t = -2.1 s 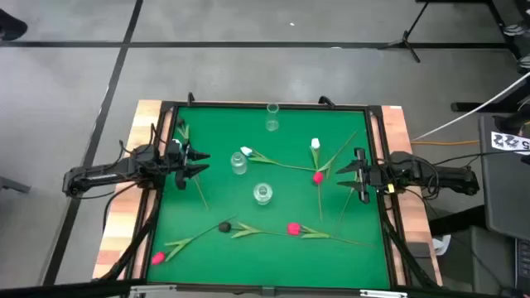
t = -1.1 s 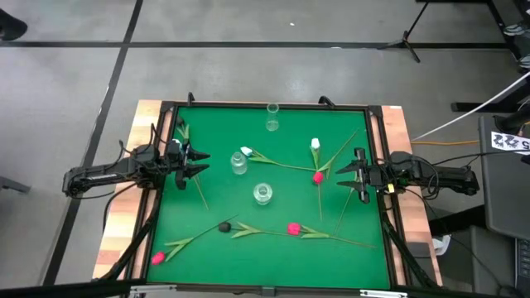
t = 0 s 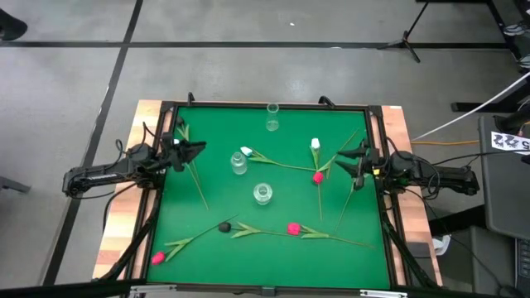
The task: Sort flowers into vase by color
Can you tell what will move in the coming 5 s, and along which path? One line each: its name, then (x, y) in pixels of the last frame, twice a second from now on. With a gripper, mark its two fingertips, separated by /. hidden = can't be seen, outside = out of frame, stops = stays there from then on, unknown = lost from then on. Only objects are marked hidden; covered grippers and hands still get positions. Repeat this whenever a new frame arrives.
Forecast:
black tulip: (188, 147) (188, 147) (188, 147) (188, 147) (188, 147) (188, 147) (189, 145) (195, 123) (204, 88) (224, 69) (253, 64)
robot's left gripper: (206, 143)/(205, 146) (193, 127)/(189, 129) (194, 113)/(199, 116) (183, 133)/(193, 134) (182, 139)/(192, 137) (181, 137)/(191, 135) (187, 140)/(191, 139) (204, 120)/(204, 120) (213, 92)/(213, 92) (227, 71)/(227, 71) (262, 63)/(262, 63)
robot's right gripper: (335, 161)/(337, 153) (351, 137)/(355, 129) (356, 124)/(362, 116) (333, 123)/(340, 114) (329, 125)/(336, 116) (329, 125)/(336, 116) (329, 125)/(336, 116) (330, 124)/(337, 116) (332, 123)/(338, 115) (333, 120)/(341, 112) (326, 123)/(333, 115)

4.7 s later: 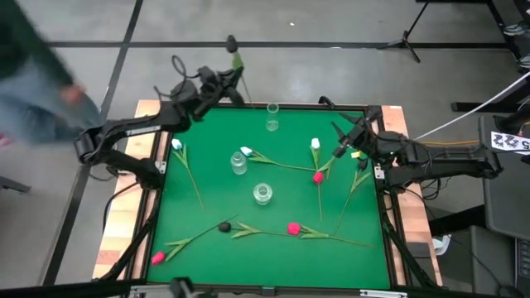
black tulip: (238, 65) (263, 64) (268, 68) (271, 75) (269, 86) (265, 97) (261, 99) stops
robot's left gripper: (245, 66)/(245, 66) (266, 65)/(266, 65) (270, 70)/(270, 70) (274, 79)/(275, 79) (272, 83)/(277, 90) (258, 83)/(265, 93) (248, 87)/(255, 98) (227, 98)/(234, 108) (219, 107)/(227, 116) stops
robot's right gripper: (331, 122)/(338, 114) (326, 124)/(333, 116) (326, 124)/(333, 116) (326, 124)/(333, 116) (325, 124)/(332, 116) (311, 138)/(316, 129) (308, 145)/(311, 137) (309, 159)/(311, 150) (326, 164)/(326, 155) (327, 161)/(326, 153) (296, 155)/(297, 147)

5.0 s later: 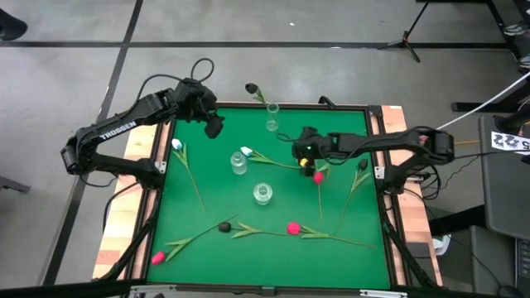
white tulip: (317, 170) (317, 170) (317, 170) (317, 169) (309, 166) (290, 144) (270, 116) (268, 107) (266, 97) stops
pink tulip: (331, 161) (331, 161) (331, 161) (332, 161) (328, 160) (323, 164) (320, 169) stops
robot's left gripper: (217, 109)/(224, 119) (216, 110)/(223, 120) (216, 110)/(223, 120) (216, 110)/(223, 120) (216, 110)/(223, 120) (216, 110)/(223, 119) (210, 103)/(219, 112) (197, 90)/(207, 99) (172, 84)/(183, 90) (163, 85)/(174, 90) (163, 84)/(174, 90)
robot's right gripper: (296, 155)/(297, 147) (307, 158)/(312, 151) (314, 164)/(319, 159) (315, 169)/(320, 164) (312, 169)/(312, 169) (281, 142)/(281, 142) (265, 113)/(265, 113) (266, 106)/(266, 106) (262, 99)/(262, 99) (260, 102)/(260, 102) (260, 105)/(260, 105)

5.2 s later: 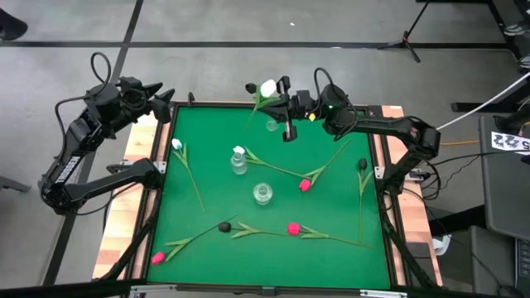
white tulip: (261, 100) (259, 102) (259, 103) (259, 103) (259, 103) (259, 103) (259, 103) (258, 102) (258, 102) (257, 104) (253, 108)

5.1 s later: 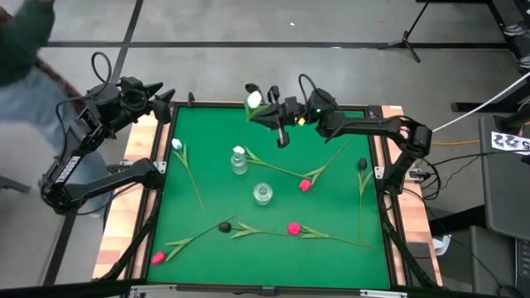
white tulip: (252, 109) (248, 117) (243, 121) (241, 123) (239, 126) (240, 134) (246, 142) stops
robot's left gripper: (164, 84)/(175, 91) (164, 84)/(175, 91) (164, 84)/(175, 91) (164, 84)/(175, 91) (165, 84)/(177, 91) (168, 84)/(180, 91) (174, 84)/(186, 90) (181, 80)/(191, 88) (182, 80)/(191, 88) (193, 82)/(199, 93) (201, 84)/(204, 95)
robot's right gripper: (250, 119)/(250, 119) (248, 125)/(248, 125) (244, 128)/(244, 128) (243, 129)/(243, 129) (240, 133)/(240, 133) (240, 142)/(239, 139) (246, 144)/(241, 133) (254, 141)/(246, 133) (283, 109)/(276, 102) (325, 81)/(320, 73) (348, 89)/(344, 81)

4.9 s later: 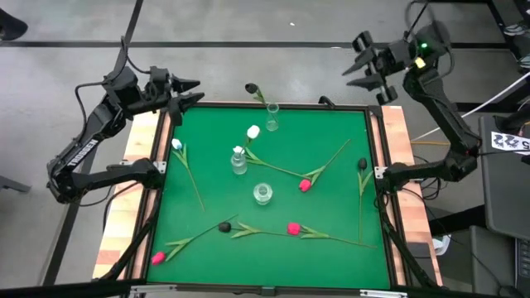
robot's left gripper: (200, 84)/(204, 94) (204, 88)/(206, 98) (215, 86)/(216, 96) (214, 84)/(214, 95) (214, 86)/(214, 95) (213, 82)/(214, 90) (211, 85)/(213, 93) (210, 95)/(212, 105) (210, 100)/(211, 110) (210, 101)/(211, 110) (207, 104)/(207, 114)
robot's right gripper: (348, 84)/(344, 76) (347, 101)/(344, 93) (359, 100)/(357, 92) (355, 116)/(352, 109) (349, 134)/(345, 128) (334, 158)/(327, 152) (316, 108)/(318, 101) (319, 156)/(320, 150) (321, 179)/(316, 166) (325, 177)/(318, 167) (317, 179)/(311, 169)

